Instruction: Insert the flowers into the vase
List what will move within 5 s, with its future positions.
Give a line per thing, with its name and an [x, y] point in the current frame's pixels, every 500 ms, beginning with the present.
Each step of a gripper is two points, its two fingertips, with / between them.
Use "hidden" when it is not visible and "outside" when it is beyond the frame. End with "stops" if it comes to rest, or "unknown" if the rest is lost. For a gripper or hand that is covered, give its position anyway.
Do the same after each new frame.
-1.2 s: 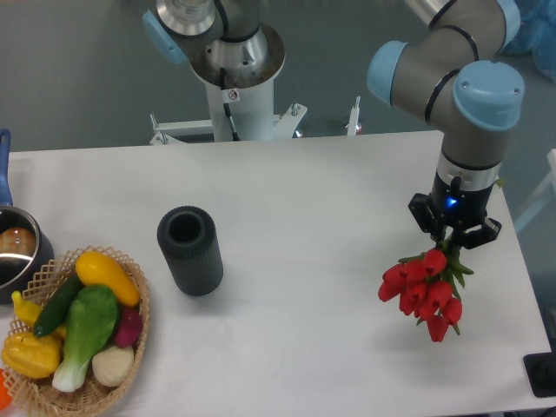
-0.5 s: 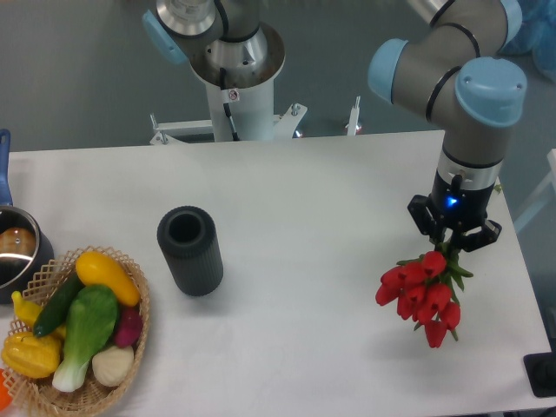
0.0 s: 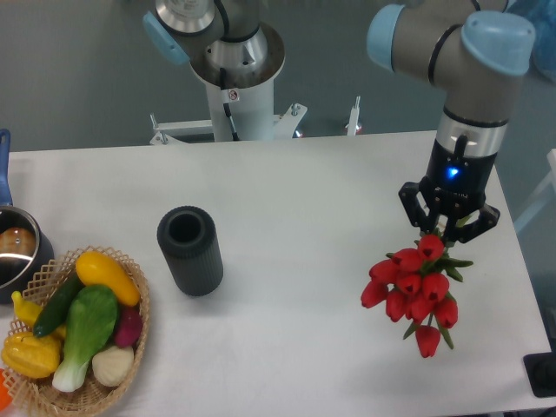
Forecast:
red tulip bouquet: [416, 288] [385, 270] [342, 232] [305, 194] [261, 157] [206, 124] [176, 132] [156, 144] [152, 167] [154, 195] [153, 220]
gripper: [438, 249]/[438, 249] [399, 248]/[399, 248] [354, 238]/[354, 238] [307, 206]/[307, 206] [282, 184]/[282, 184] [221, 144]/[221, 144] [165, 148]/[165, 148] [159, 160]/[159, 160] [167, 175]/[167, 175] [170, 205]/[165, 198] [181, 227]/[162, 202]

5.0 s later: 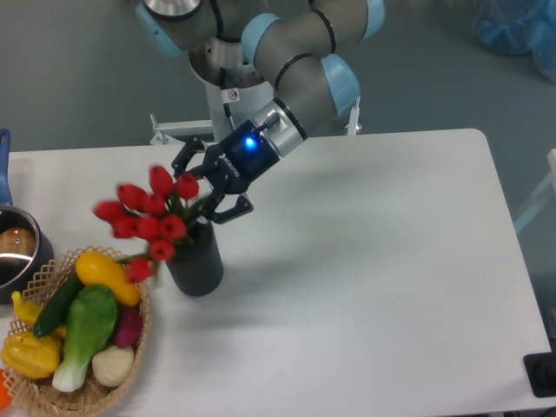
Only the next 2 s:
red tulip bouquet: [153, 220] [168, 224] [176, 223] stops
gripper: [181, 227]/[162, 202] [205, 235]/[171, 192] [244, 221]/[204, 184] [316, 201]/[269, 174] [393, 178]/[340, 162]

